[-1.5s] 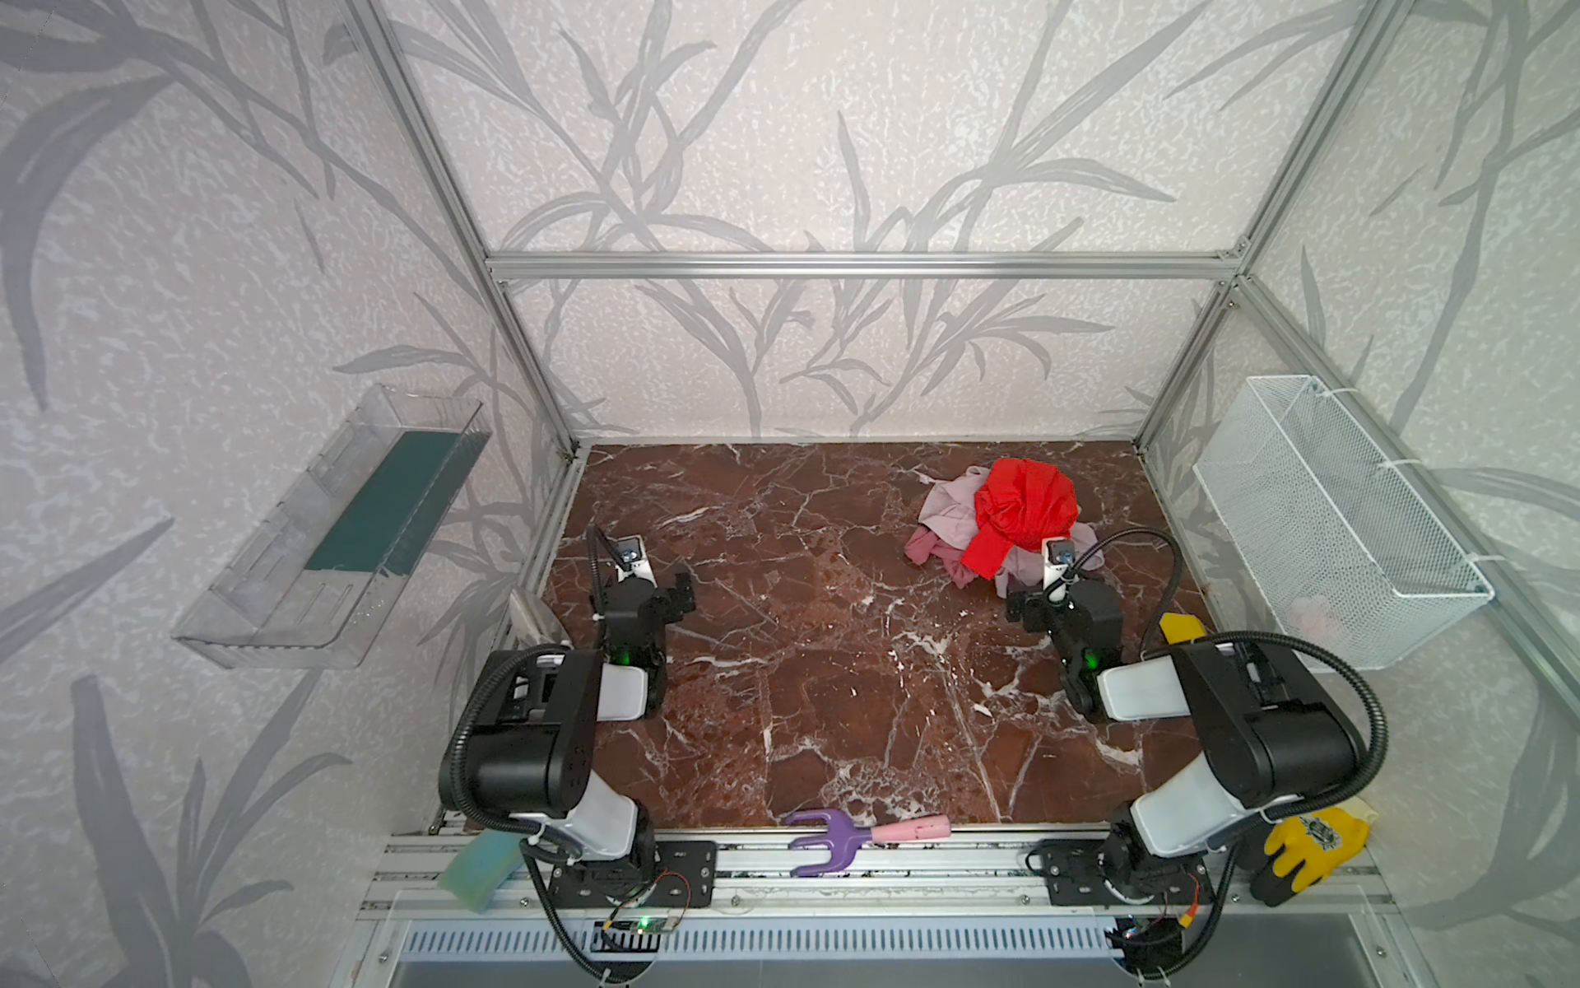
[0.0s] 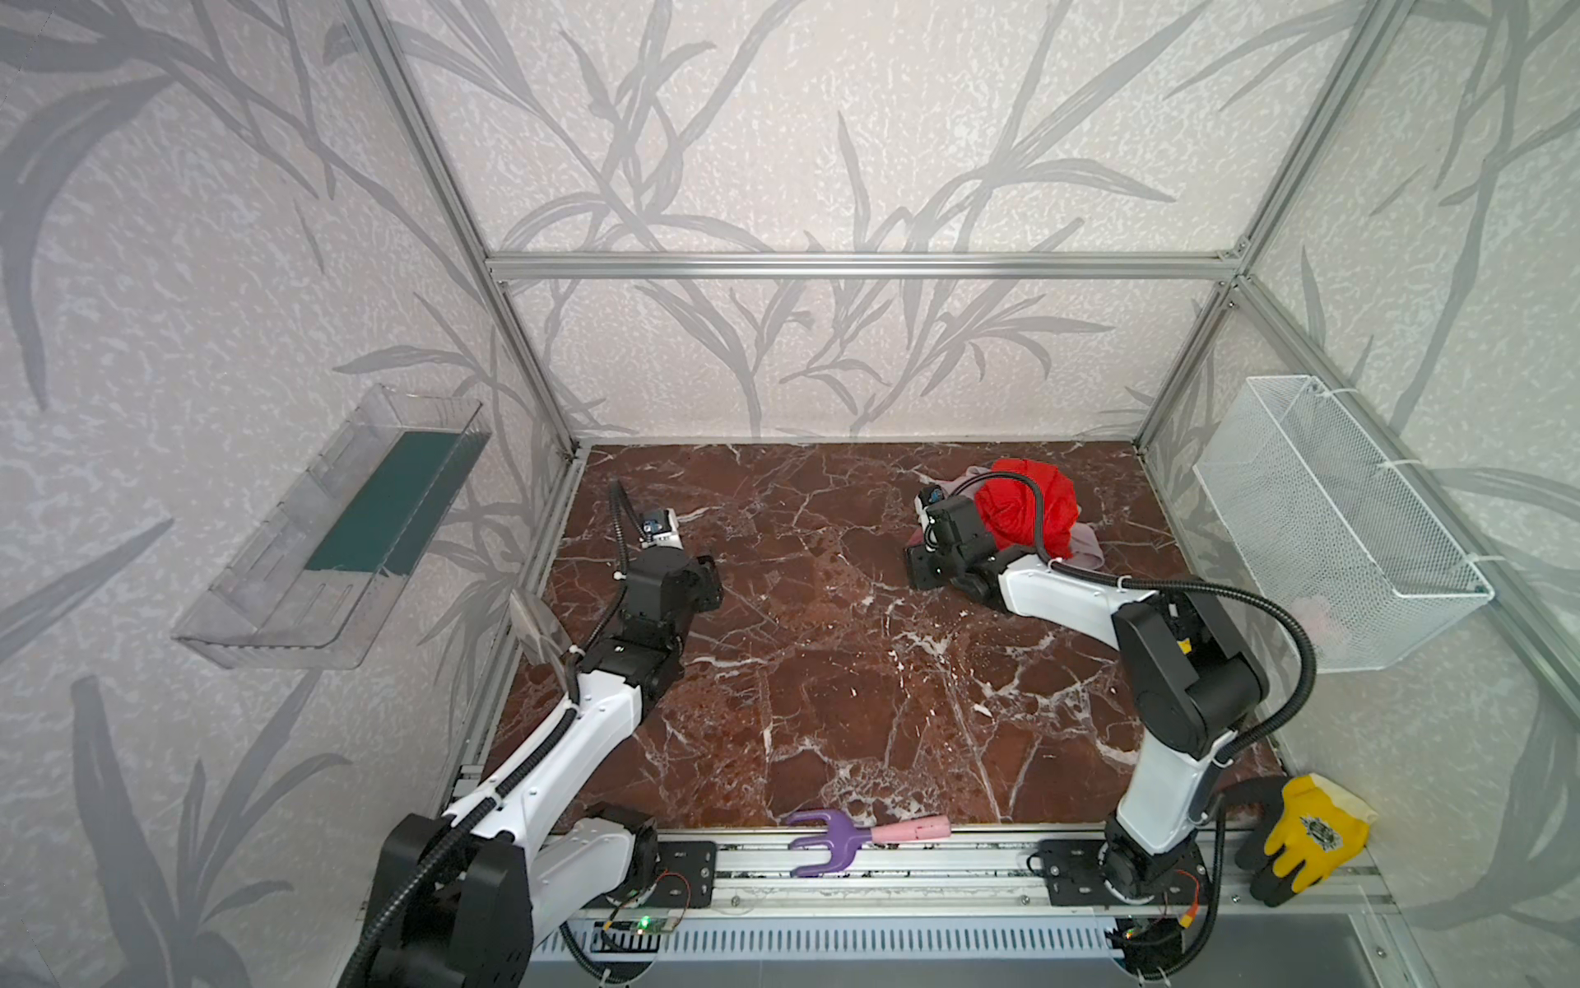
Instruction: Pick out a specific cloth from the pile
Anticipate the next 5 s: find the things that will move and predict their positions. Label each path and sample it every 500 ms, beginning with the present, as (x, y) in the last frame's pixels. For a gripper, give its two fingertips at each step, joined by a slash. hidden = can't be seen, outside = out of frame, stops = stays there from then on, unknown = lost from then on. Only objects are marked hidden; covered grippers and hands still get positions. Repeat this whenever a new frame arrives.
dusty rose cloth: (951, 546) (951, 546) (956, 546) (965, 546) (972, 540) (976, 526) (981, 512) (967, 486) (920, 470) (809, 523) (775, 561)
robot's left gripper: (674, 560)/(710, 553) (677, 566)/(713, 559) (680, 569)/(716, 562) (680, 570)/(716, 562) (684, 569)/(719, 560) (686, 561)/(720, 550) (688, 554)/(721, 542) (682, 549)/(716, 537) (647, 542)/(684, 528) (620, 566)/(660, 551) (607, 577)/(650, 562)
robot's right gripper: (906, 558)/(938, 551) (902, 556)/(934, 551) (904, 548)/(928, 546) (922, 545)/(923, 545) (972, 464)/(974, 464) (1015, 416)/(1016, 416) (1041, 351)/(1043, 351) (1046, 293)/(1047, 293) (936, 304)/(937, 303) (824, 370)/(825, 369) (704, 437)/(705, 436)

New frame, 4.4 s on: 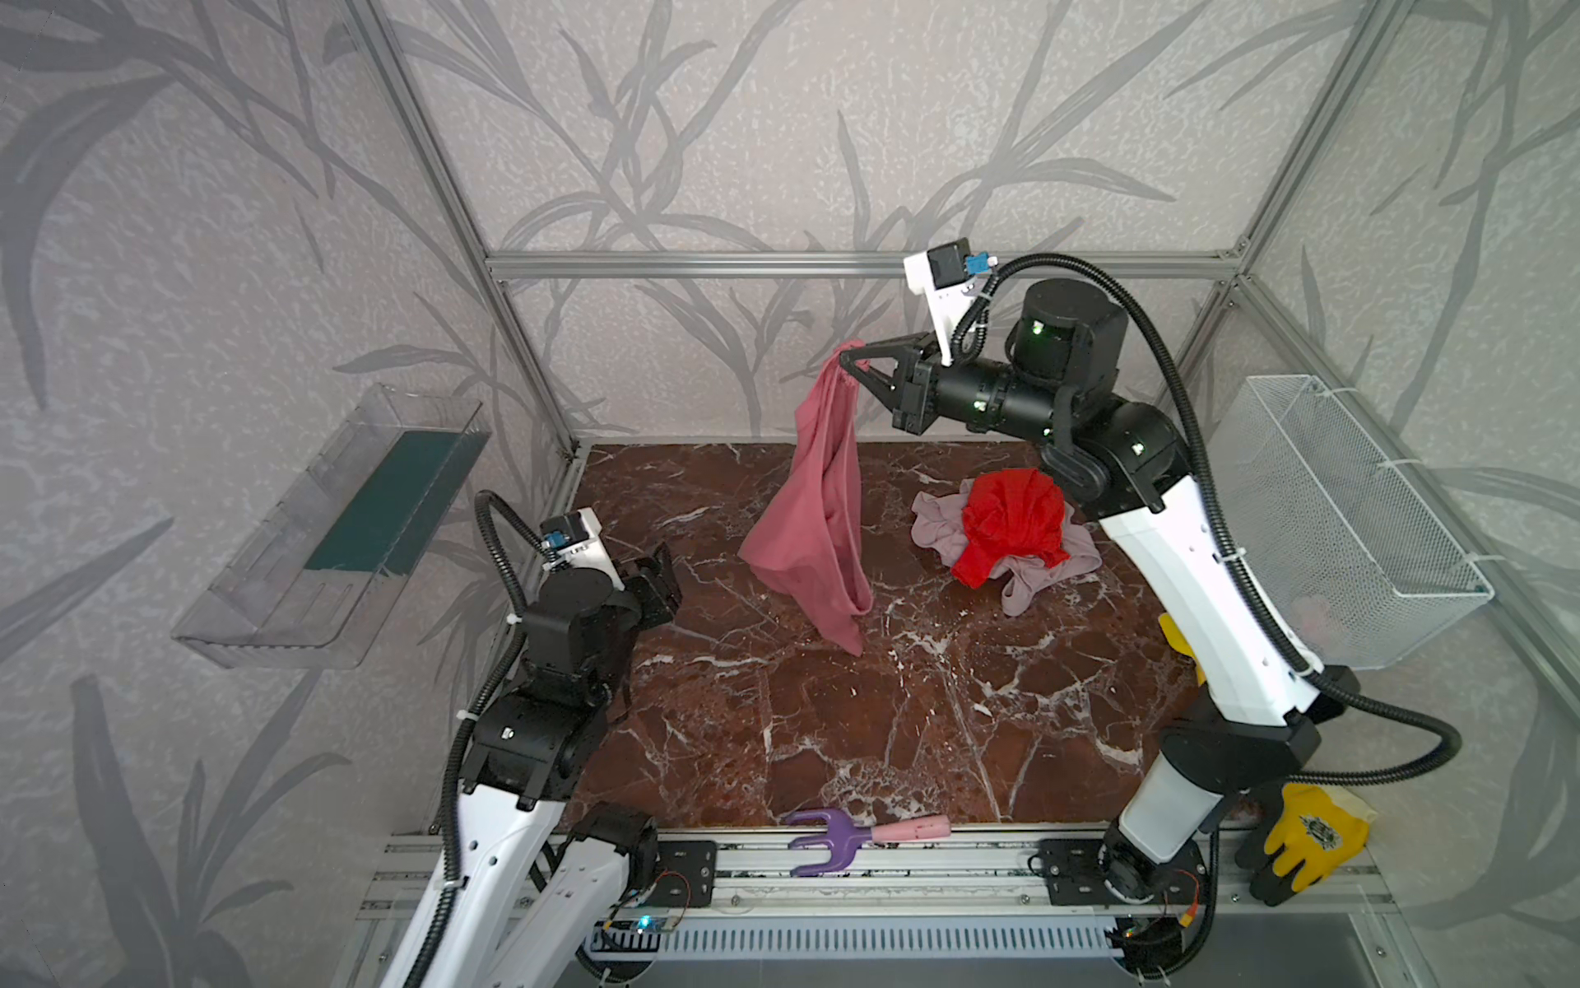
dusty rose cloth: (815, 514) (783, 554) (765, 585) (765, 607) stops
robot's left gripper: (625, 562)/(665, 547) (608, 576)/(650, 560) (607, 584)/(651, 568) (631, 581)/(675, 567) (635, 588)/(679, 575) (665, 585)/(706, 575) (782, 620)/(818, 625) (838, 633)/(873, 644) (851, 639)/(880, 649) stops
robot's right gripper: (843, 357)/(844, 356) (728, 428)/(729, 428) (659, 496)/(669, 491) (656, 540)/(686, 521) (661, 483)/(696, 464) (733, 548)/(766, 536) (897, 541)/(929, 536) (971, 585)/(1009, 576) (969, 605)/(1007, 596) stops

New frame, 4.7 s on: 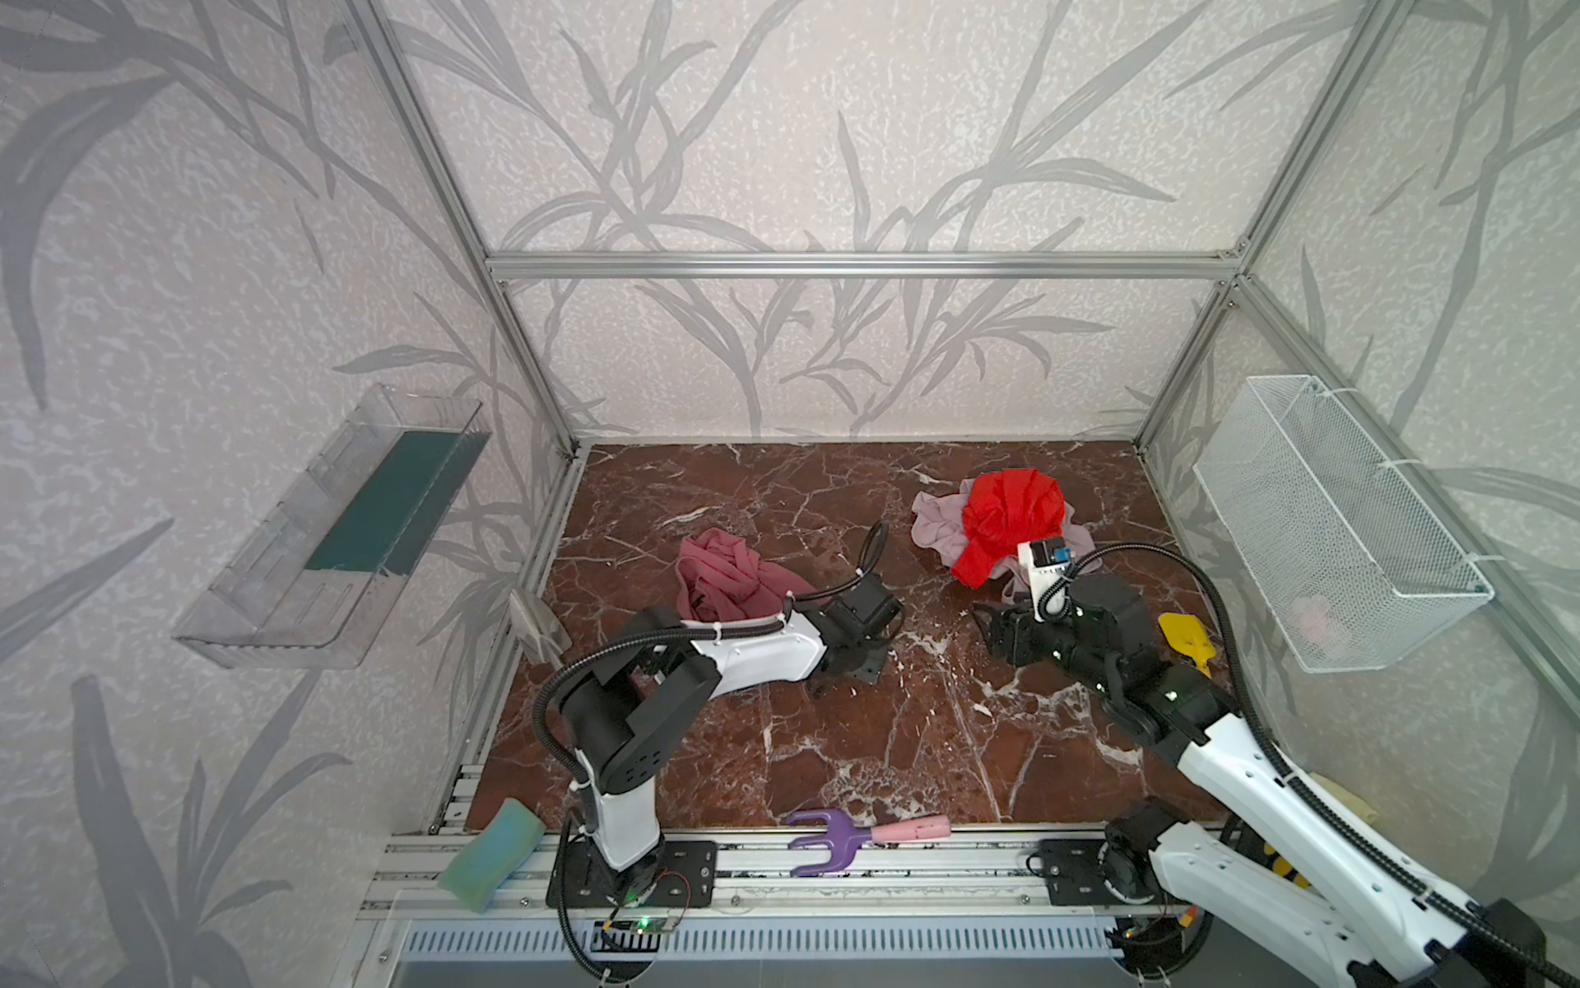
robot's left gripper: (854, 650)/(875, 657) (860, 649)/(860, 649) (873, 607)/(873, 607) (804, 535)/(804, 535) (709, 538)/(709, 538) (669, 560)/(695, 551) (755, 571)/(786, 570) (841, 618)/(868, 625) (840, 621)/(864, 628) (848, 622)/(855, 624) (848, 581)/(848, 581)

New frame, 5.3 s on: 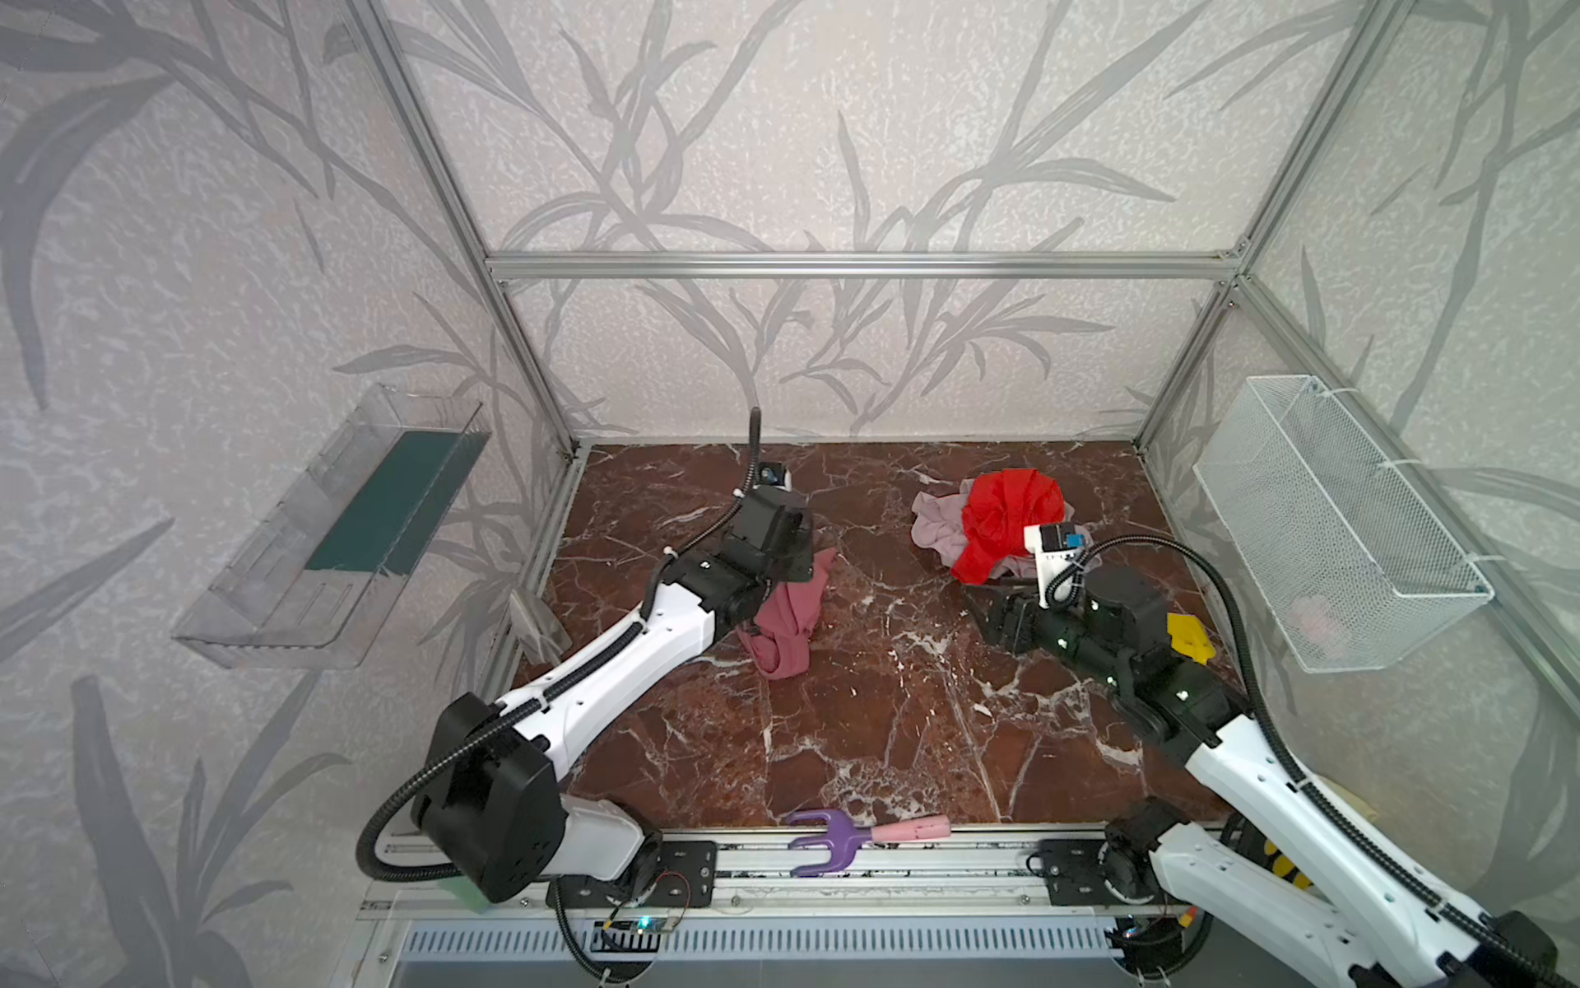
dusty rose cloth: (760, 598) (758, 600) (760, 600) (763, 600) (746, 587) (718, 566) stops
robot's left gripper: (793, 536)/(793, 536) (731, 556)/(731, 556) (712, 582)/(732, 579) (770, 579)/(787, 579) (784, 604)/(798, 603) (724, 557)/(737, 553) (689, 543)/(733, 531) (620, 584)/(672, 573) stops
robot's right gripper: (962, 590)/(996, 583) (961, 589)/(995, 582) (961, 590)/(995, 583) (964, 589)/(998, 581) (962, 589)/(997, 582) (961, 589)/(996, 582) (1002, 566)/(1049, 559) (1042, 588)/(1092, 588) (1025, 582)/(1073, 579) stops

